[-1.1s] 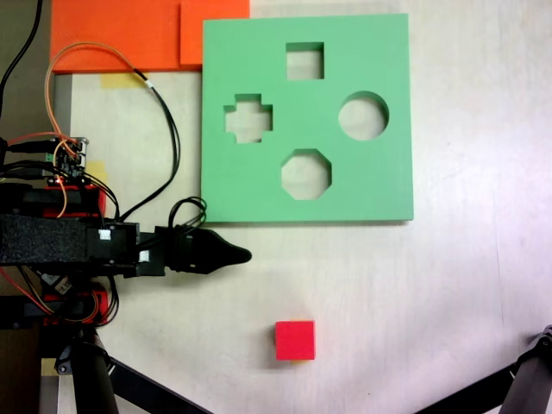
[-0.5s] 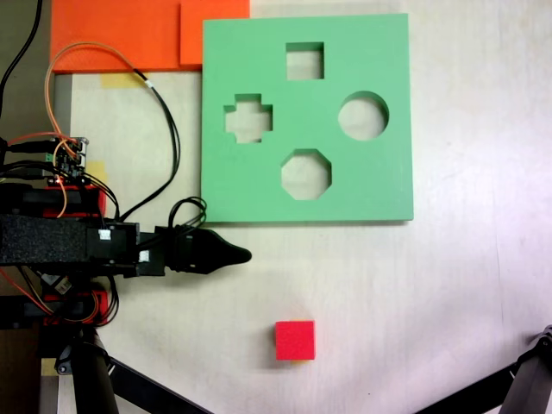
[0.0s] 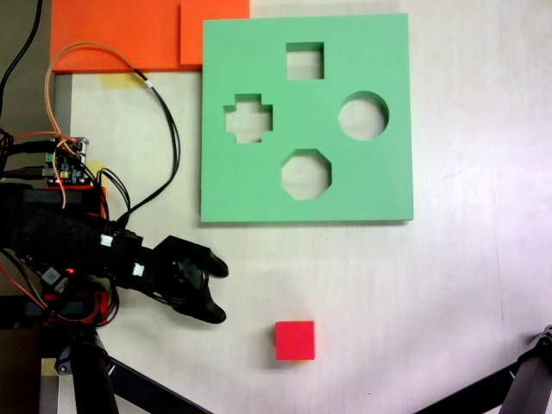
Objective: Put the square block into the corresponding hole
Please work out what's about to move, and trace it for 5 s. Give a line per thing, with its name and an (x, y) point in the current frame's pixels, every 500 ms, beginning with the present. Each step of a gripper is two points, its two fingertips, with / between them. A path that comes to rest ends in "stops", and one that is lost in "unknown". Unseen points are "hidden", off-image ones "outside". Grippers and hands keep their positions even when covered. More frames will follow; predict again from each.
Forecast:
red square block: (295, 341) (295, 341) (295, 341) (295, 341) hidden hidden hidden (294, 122) (295, 93) (294, 80) (293, 72)
gripper: (234, 310)/(226, 276) (248, 326)/(237, 281) (289, 364)/(271, 296) (307, 383)/(286, 310) (302, 374)/(287, 321) (290, 357)/(281, 322) (283, 332)/(274, 294) (299, 165)/(282, 133) (310, 113)/(295, 81) (304, 100)/(288, 69) (306, 96)/(290, 64)

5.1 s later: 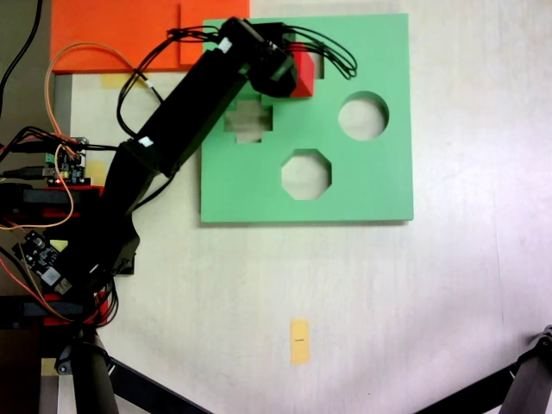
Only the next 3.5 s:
red square block: (293, 70) (303, 58) stops
gripper: (308, 95)/(291, 64) (321, 81)/(303, 51) (315, 74)/(297, 45) (323, 85)/(304, 54) (343, 107)/(303, 45) (317, 200)/(278, 158) (268, 258)/(263, 251) (254, 244)/(230, 243)

